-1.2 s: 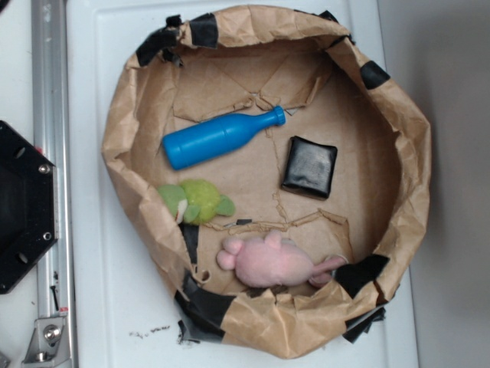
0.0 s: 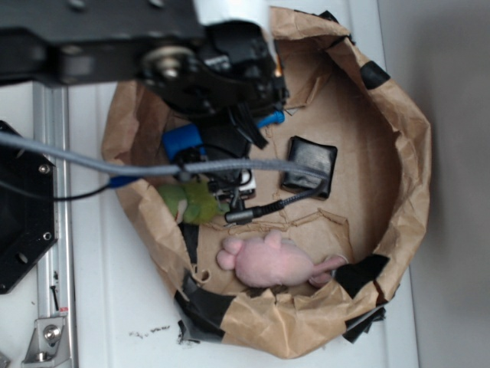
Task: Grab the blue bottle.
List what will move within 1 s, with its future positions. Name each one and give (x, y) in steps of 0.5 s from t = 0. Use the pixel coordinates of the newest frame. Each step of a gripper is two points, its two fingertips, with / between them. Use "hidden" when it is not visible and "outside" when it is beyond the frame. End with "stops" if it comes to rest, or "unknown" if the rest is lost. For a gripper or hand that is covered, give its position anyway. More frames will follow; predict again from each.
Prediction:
blue plastic bottle: (219, 138) (231, 119) (259, 89)
robot's right gripper: (215, 77)/(232, 154) (215, 75)/(219, 135) (249, 58)/(250, 114)

